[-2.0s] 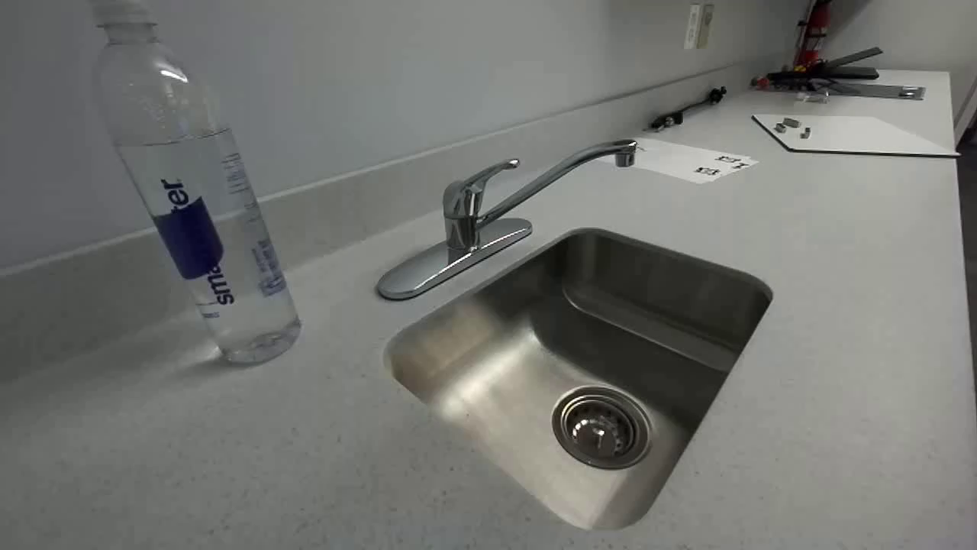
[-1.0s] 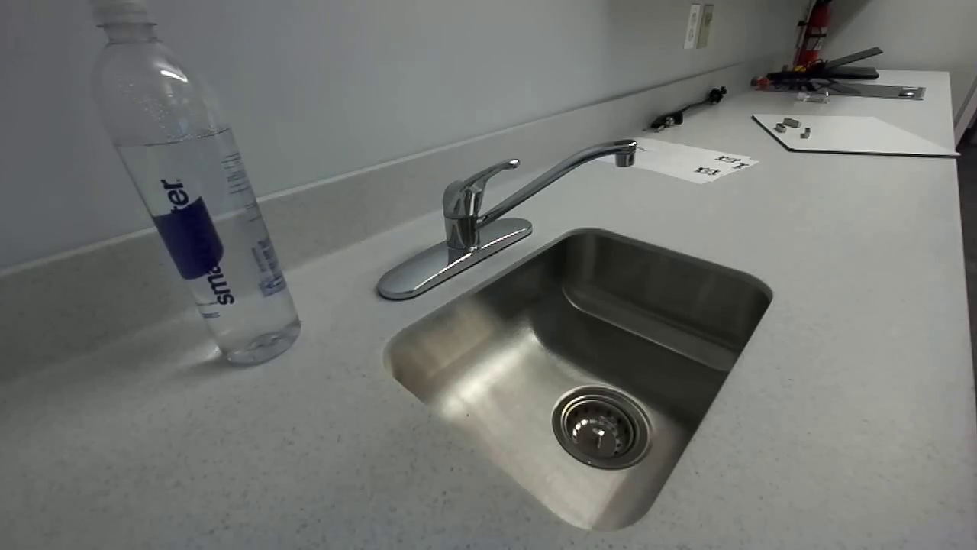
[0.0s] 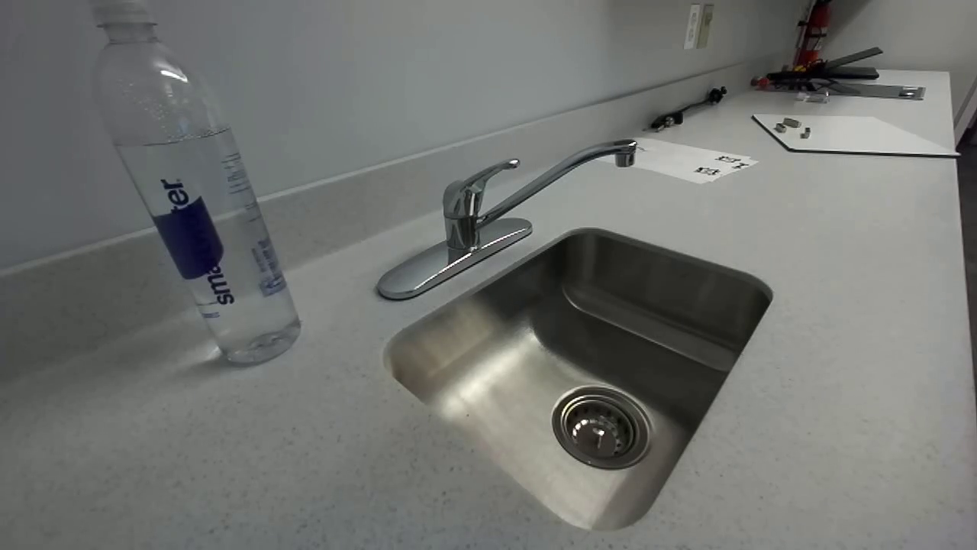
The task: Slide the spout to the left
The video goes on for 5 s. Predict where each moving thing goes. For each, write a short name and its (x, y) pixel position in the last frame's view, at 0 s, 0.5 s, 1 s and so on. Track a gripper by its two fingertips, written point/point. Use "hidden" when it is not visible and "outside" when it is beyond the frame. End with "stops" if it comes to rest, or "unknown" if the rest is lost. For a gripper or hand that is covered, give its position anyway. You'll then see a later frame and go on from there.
gripper: outside outside (817, 42)/(797, 26) (734, 87)/(716, 83) (693, 118)/(674, 122) (690, 117)/(670, 121) (673, 114)/(651, 118) (657, 106)/(632, 112) (616, 139)/(603, 144) (572, 176)/(571, 177) (556, 185)/(556, 185)

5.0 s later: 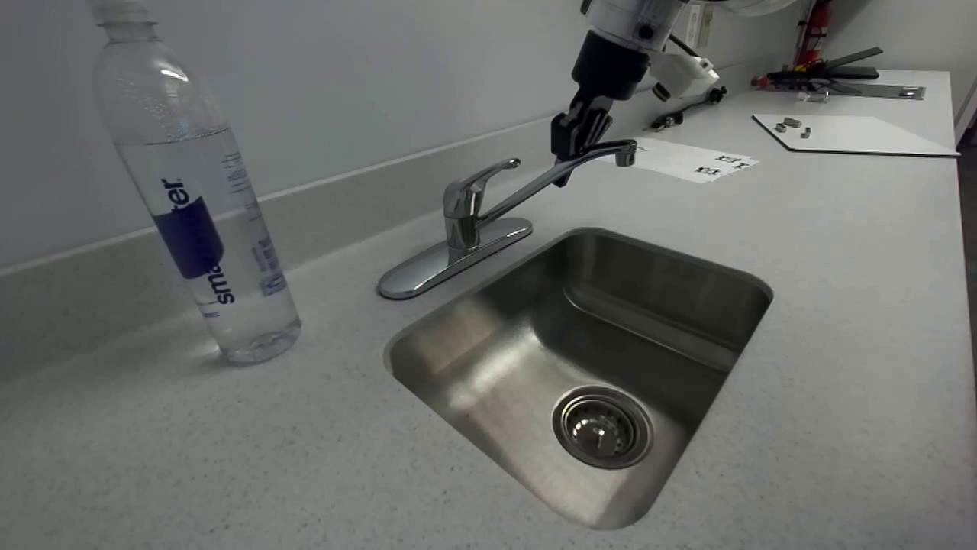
chrome faucet spout: (556, 174) (556, 174) (558, 177) (559, 179) (559, 179) (553, 183) (536, 195) stops
gripper: (556, 185)/(556, 185) (561, 169)/(561, 169) (591, 157)/(591, 157) (602, 165)/(602, 165) (610, 174)/(609, 174) (596, 184)/(596, 184) (599, 206)/(599, 206) (585, 243)/(585, 243) (581, 239)/(581, 239) (597, 176)/(597, 176) (595, 104)/(595, 103)

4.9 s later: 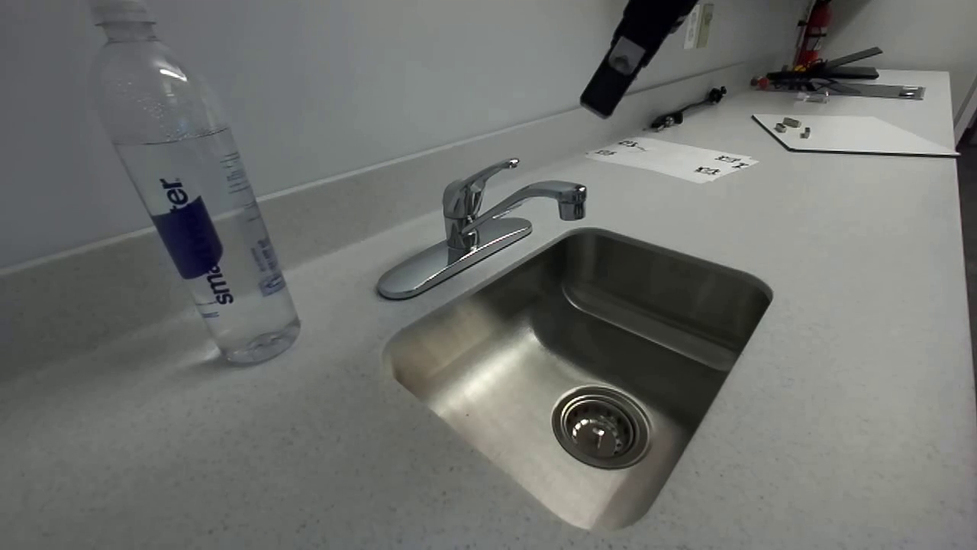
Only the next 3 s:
gripper: (595, 110)/(596, 110) (597, 84)/(597, 84) (603, 76)/(606, 65) (620, 46)/(633, 4) (632, 9)/outside outside outside

